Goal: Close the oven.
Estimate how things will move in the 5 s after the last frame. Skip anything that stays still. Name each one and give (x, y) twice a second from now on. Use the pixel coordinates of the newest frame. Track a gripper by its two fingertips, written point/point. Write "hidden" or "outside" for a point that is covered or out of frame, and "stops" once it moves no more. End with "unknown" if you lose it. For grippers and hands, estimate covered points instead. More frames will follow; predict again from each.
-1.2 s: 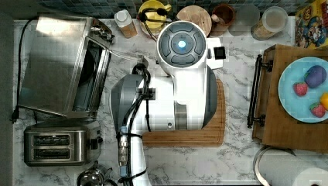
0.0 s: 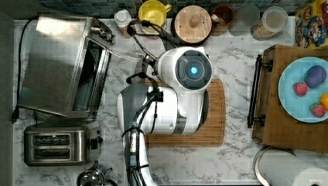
glass toaster oven door: (122, 88) (122, 88) (122, 88) (122, 88) (122, 88) (122, 88) (122, 88) (122, 88) (121, 87) (116, 85) (111, 83)
gripper: (163, 67)/(159, 65) (155, 94)/(151, 92) (155, 102)/(151, 101) (160, 98)/(157, 97) (150, 103)/(147, 103) (144, 96)/(141, 95) (143, 92)/(140, 91) (143, 92)/(140, 92) (141, 91)/(138, 90) (136, 88)/(132, 87) (121, 82)/(117, 82)

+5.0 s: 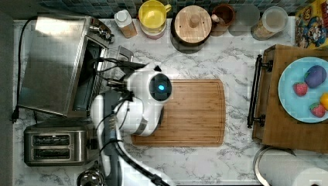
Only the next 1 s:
glass toaster oven door: (111, 83) (97, 80) (90, 79)
gripper: (121, 82)/(117, 82) (94, 69)/(90, 69) (75, 72)/(70, 72)

